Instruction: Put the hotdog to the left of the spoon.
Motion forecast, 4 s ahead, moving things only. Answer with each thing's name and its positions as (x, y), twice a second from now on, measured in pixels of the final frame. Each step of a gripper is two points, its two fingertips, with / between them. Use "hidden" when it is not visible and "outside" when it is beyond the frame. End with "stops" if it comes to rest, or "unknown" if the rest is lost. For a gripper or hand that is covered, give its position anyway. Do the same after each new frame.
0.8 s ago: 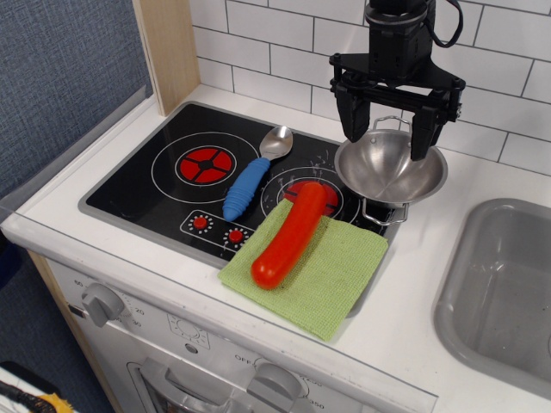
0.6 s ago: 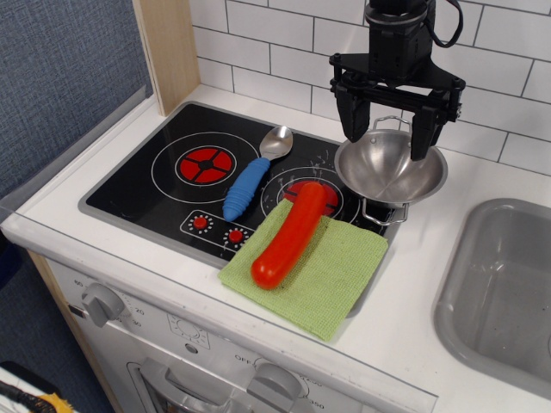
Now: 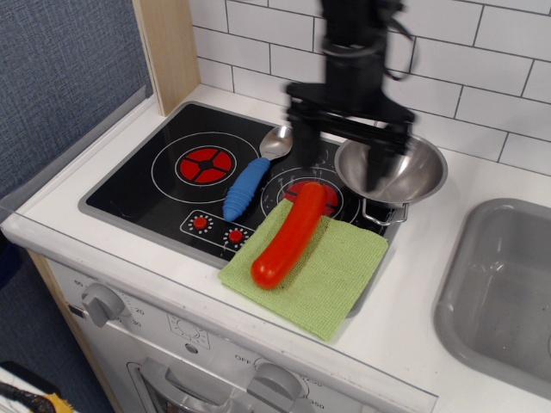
red hotdog: (291, 235) (291, 235) (291, 235) (280, 205) (261, 155) (243, 128) (224, 116) (211, 117) (210, 129)
black gripper: (307, 169)/(371, 191) (247, 198)/(308, 221) (254, 222)/(313, 246) (253, 204)/(304, 224) (246, 156)/(286, 169) (233, 130)/(266, 140) (215, 119)/(244, 129) (201, 119)/(231, 129) (193, 125)/(232, 137)

